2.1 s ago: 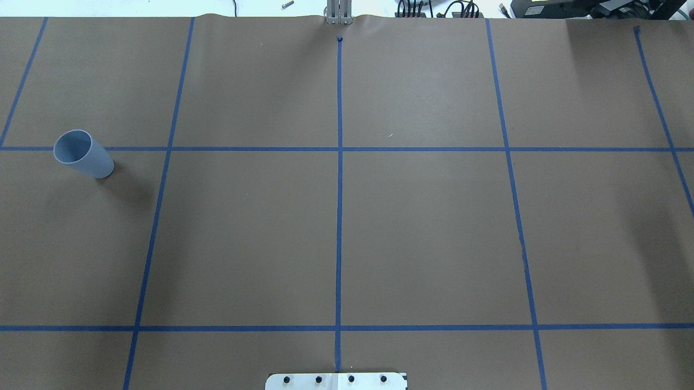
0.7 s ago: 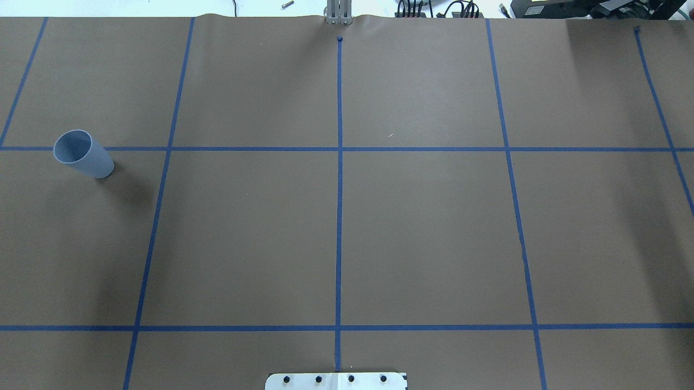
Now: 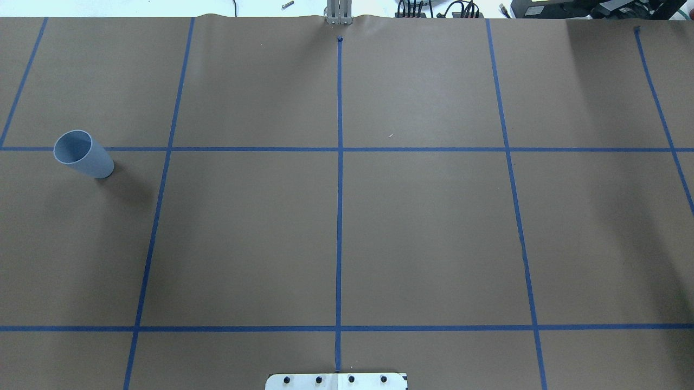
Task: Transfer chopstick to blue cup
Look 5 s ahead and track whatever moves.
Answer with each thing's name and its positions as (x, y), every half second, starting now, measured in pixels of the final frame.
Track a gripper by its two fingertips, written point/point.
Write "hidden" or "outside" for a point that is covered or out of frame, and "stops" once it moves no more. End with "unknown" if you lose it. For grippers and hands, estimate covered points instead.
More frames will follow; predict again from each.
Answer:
blue cup: (83, 154) (83, 154) (83, 154) (87, 153) (94, 150) (145, 142) (236, 146) (306, 173) (339, 193) stops
robot's left gripper: outside (19, 128)/(58, 132) (44, 135)/(80, 139) (69, 152)/(94, 157) (91, 156)/(93, 157) (125, 136)/(126, 136) (237, 156)/(239, 156) (312, 187)/(314, 187) (325, 200)/(327, 200) (322, 205)/(335, 205) (294, 168)/(338, 169)
robot's right gripper: outside (689, 154)/outside (685, 156)/outside stops

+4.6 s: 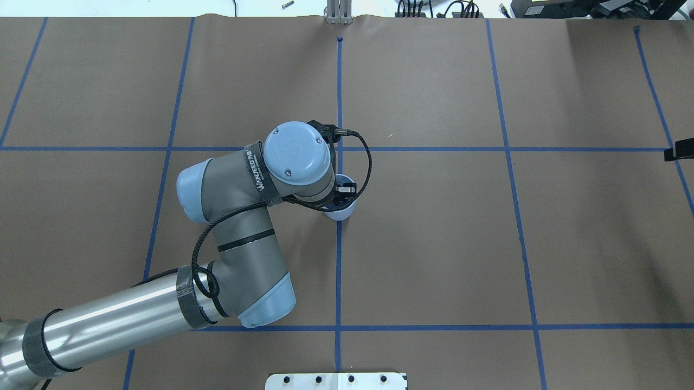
robot's left gripper: (320, 202)/(337, 202) (288, 161)/(333, 162) (175, 114)/(220, 125) outside/(11, 78) outside outside outside outside stops
robot's right gripper: (682, 156)/outside (682, 155)/outside (682, 154)/outside outside outside outside outside outside outside outside outside

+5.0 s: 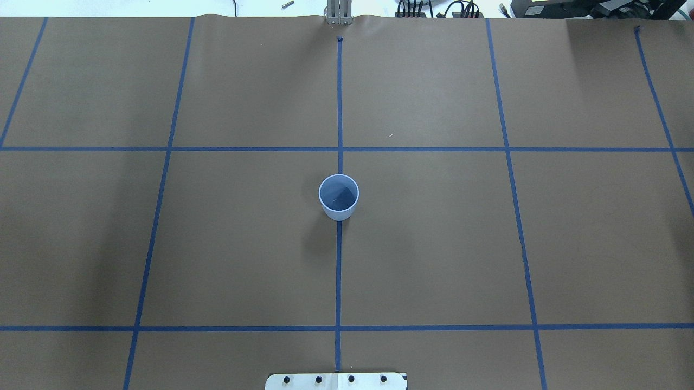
pink chopstick: hidden hidden hidden hidden hidden (657, 92) (508, 110) (416, 129) (357, 146) (352, 162) (350, 170)
robot's right gripper: outside outside outside outside outside outside (540, 56)/(545, 57) (413, 93)/(419, 95) (371, 108)/(377, 109) (357, 132)/(362, 134) (345, 146)/(355, 149)

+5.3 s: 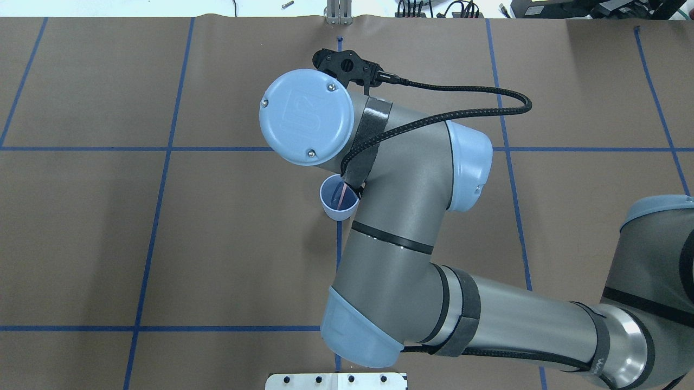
robot's right gripper: (329, 140)/(361, 150) (338, 90)/(391, 104) (456, 56)/(508, 59) (621, 71)/(669, 64) outside outside outside stops

